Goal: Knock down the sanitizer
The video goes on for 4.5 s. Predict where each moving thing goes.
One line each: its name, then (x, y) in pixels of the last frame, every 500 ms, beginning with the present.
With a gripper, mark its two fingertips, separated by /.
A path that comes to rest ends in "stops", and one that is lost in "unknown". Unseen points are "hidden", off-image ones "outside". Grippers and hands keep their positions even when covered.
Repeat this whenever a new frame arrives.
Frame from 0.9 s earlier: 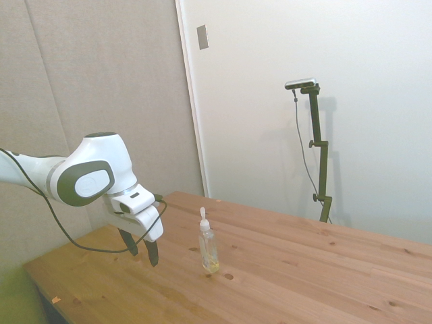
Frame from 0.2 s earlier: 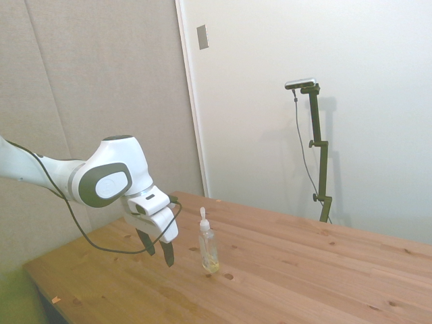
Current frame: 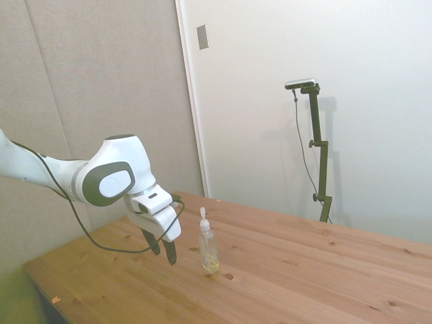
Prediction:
clear sanitizer pump bottle: (209, 246) (209, 246) (209, 246) (211, 246) (240, 248) stops
gripper: (174, 260)/(158, 250) (182, 257)/(172, 251) (190, 253)/(187, 250) (201, 246)/(201, 246) (218, 240)/(218, 240) (230, 233)/(230, 233) (229, 232)/(229, 232) (207, 238)/(207, 238) (188, 246)/(187, 246) (178, 251)/(172, 246)

